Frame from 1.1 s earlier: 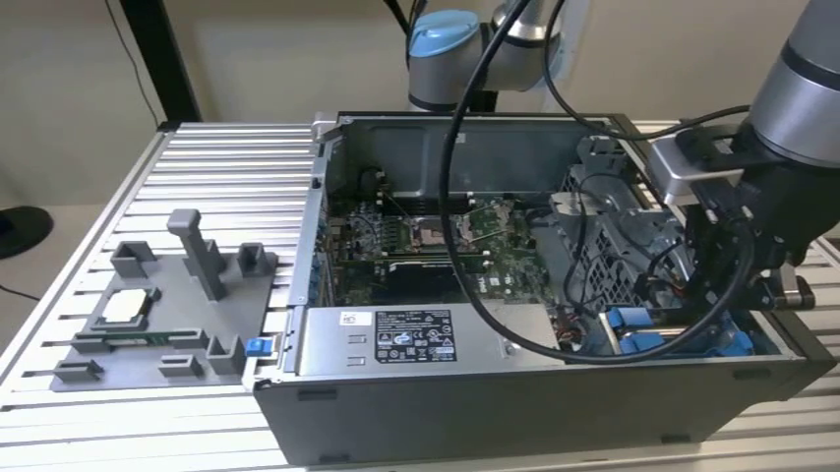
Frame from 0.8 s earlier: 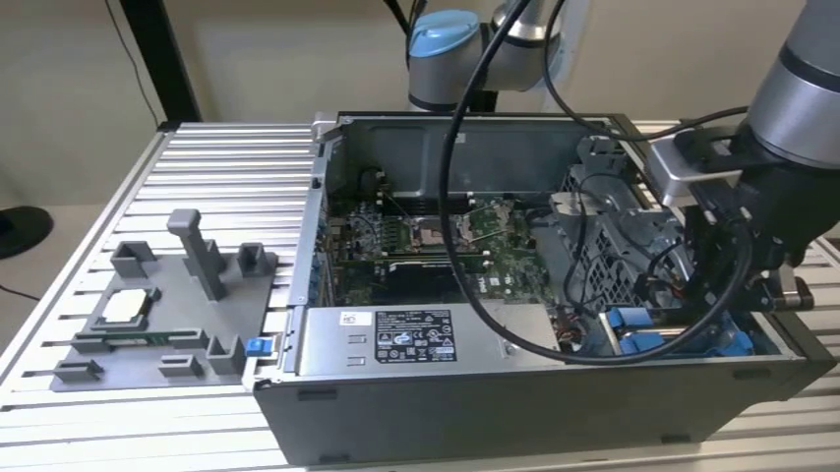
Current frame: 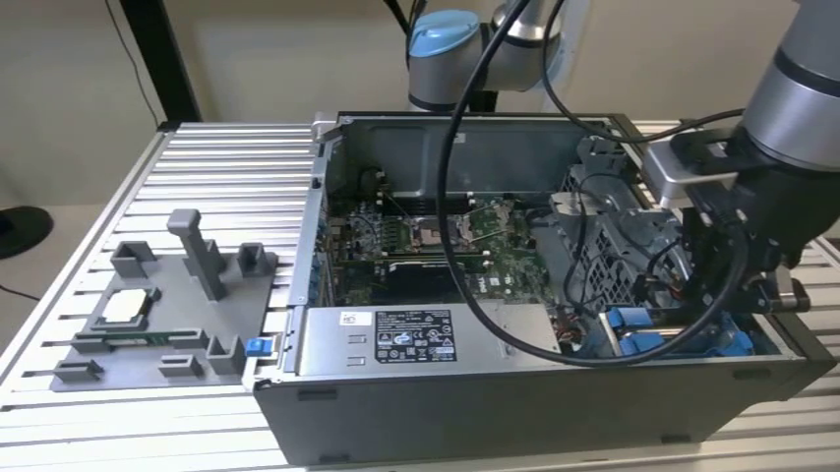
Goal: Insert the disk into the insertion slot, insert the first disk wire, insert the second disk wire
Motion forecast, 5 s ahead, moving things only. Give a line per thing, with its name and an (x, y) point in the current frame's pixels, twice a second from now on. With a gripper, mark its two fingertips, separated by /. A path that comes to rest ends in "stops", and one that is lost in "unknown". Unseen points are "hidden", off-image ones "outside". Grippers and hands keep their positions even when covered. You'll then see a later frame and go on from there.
gripper: (696, 300)/(696, 300) (693, 299)/(693, 299) (693, 300)/(693, 300) (693, 300)/(693, 300) (693, 302)/(693, 302) (690, 301)/(690, 301) (689, 301)/(689, 301) (688, 303)/(688, 303) (688, 303)/(688, 303) (677, 253)/(725, 327) (687, 238)/(739, 312)

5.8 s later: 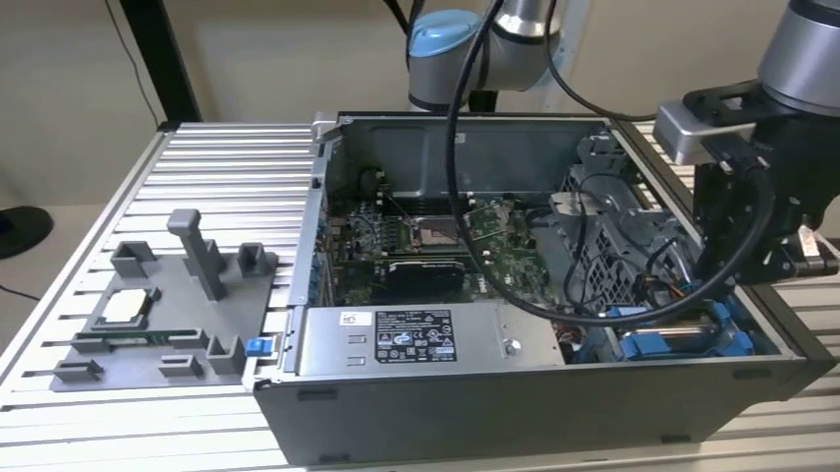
gripper: (693, 237)/(746, 311) (702, 235)/(756, 308) (709, 222)/(766, 294) (715, 213)/(774, 286) (715, 211)/(774, 282) (714, 207)/(774, 274) (717, 211)/(780, 276) (718, 215)/(784, 279) (712, 219)/(780, 281) (703, 221)/(772, 282) (697, 224)/(768, 282)

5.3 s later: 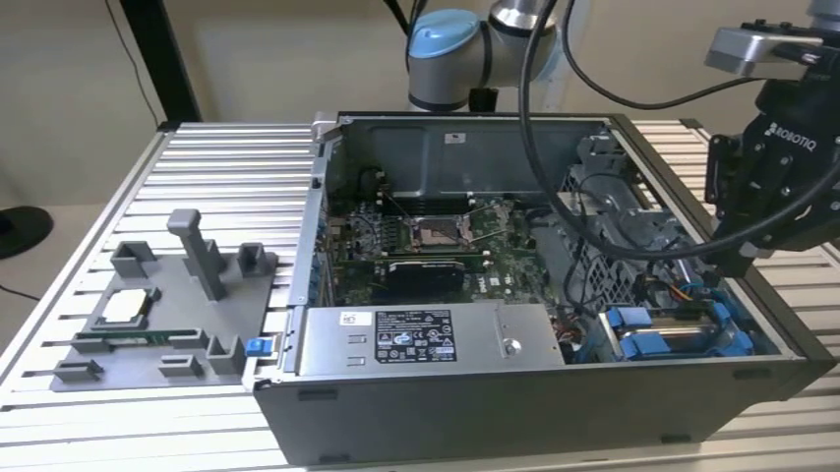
gripper: (698, 227)/(768, 285) (699, 227)/(766, 284) (696, 222)/(760, 275) (693, 224)/(755, 275) (689, 225)/(752, 276) (689, 227)/(752, 278) (690, 228)/(753, 279) (692, 230)/(757, 282) (691, 234)/(756, 287) (691, 235)/(755, 288) (712, 271)/(712, 271)

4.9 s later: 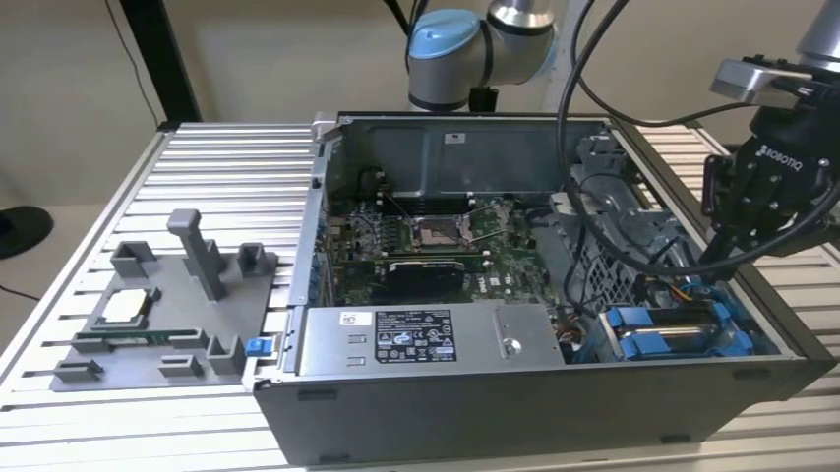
black disk cable: (665, 253) (667, 251) (669, 250) (666, 250) (661, 247) (655, 240) (654, 237) (654, 235) (655, 233) (651, 235) (650, 238)
gripper: (712, 271)/(712, 271) (712, 271)/(712, 271) (715, 272)/(715, 272) (708, 278)/(708, 278) (698, 269)/(698, 269) (688, 259)/(688, 259) (690, 253)/(690, 253) (692, 251)/(692, 251) (692, 253)/(692, 253) (687, 256)/(687, 256) (683, 258)/(683, 258)

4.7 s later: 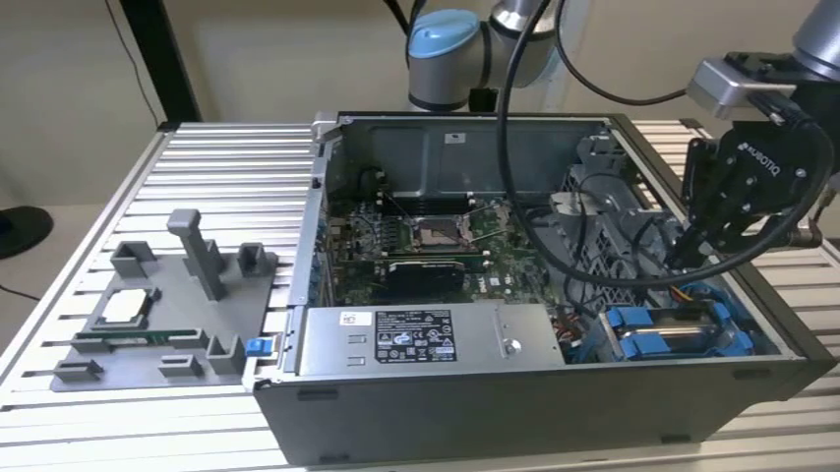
black disk cable: (650, 236) (650, 239) (650, 242) (650, 246) (650, 247) (650, 248) (651, 249) (651, 250) (652, 255) (652, 259) (651, 262)
gripper: (685, 257)/(685, 257) (684, 260)/(684, 260) (686, 266)/(686, 266) (684, 271)/(684, 271) (684, 272)/(684, 272) (684, 273)/(684, 273) (685, 274)/(685, 274) (686, 277)/(686, 277) (688, 283)/(688, 283) (686, 287)/(686, 287) (684, 290)/(684, 290)

